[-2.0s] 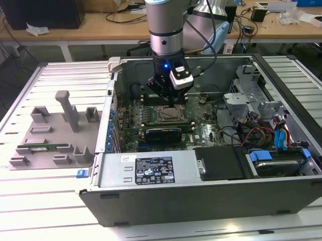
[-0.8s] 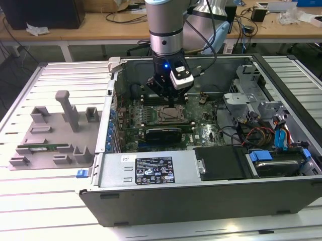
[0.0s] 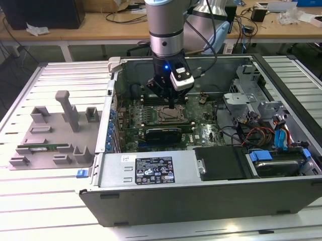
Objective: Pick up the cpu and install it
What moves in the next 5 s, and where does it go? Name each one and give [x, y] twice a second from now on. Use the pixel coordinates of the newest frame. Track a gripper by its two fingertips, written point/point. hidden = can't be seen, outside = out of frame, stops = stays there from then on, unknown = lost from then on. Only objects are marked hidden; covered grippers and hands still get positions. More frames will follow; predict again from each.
gripper: [173, 108]/[172, 108] [173, 110]/[173, 110] [173, 112]/[173, 112] [173, 114]/[173, 114] [173, 114]/[173, 114] [171, 114]/[170, 114] [170, 115]/[170, 115] stops

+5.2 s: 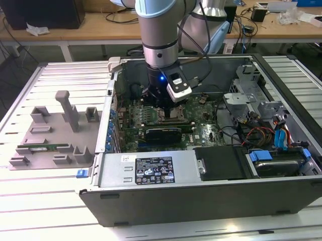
metal CPU socket lever: [165, 114] [163, 114] [162, 115] [161, 115] [161, 115] [160, 116] stops
gripper: [168, 116]/[168, 116] [167, 117]/[167, 117] [164, 118]/[164, 118] [164, 120]/[164, 120] [163, 121]/[163, 121] [162, 121]/[162, 121] [162, 121]/[162, 121] [162, 122]/[162, 122] [160, 120]/[160, 120] stops

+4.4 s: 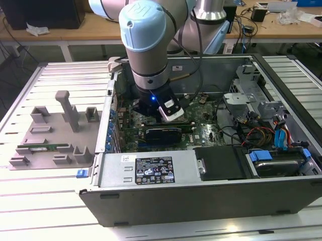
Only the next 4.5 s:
gripper: [159, 121]/[159, 121] [158, 121]/[158, 121] [158, 120]/[158, 120] [157, 121]/[157, 121] [157, 121]/[157, 121] [157, 117]/[157, 117] [159, 116]/[158, 116] [165, 115]/[164, 115] [168, 112]/[167, 112] [171, 111]/[171, 111]

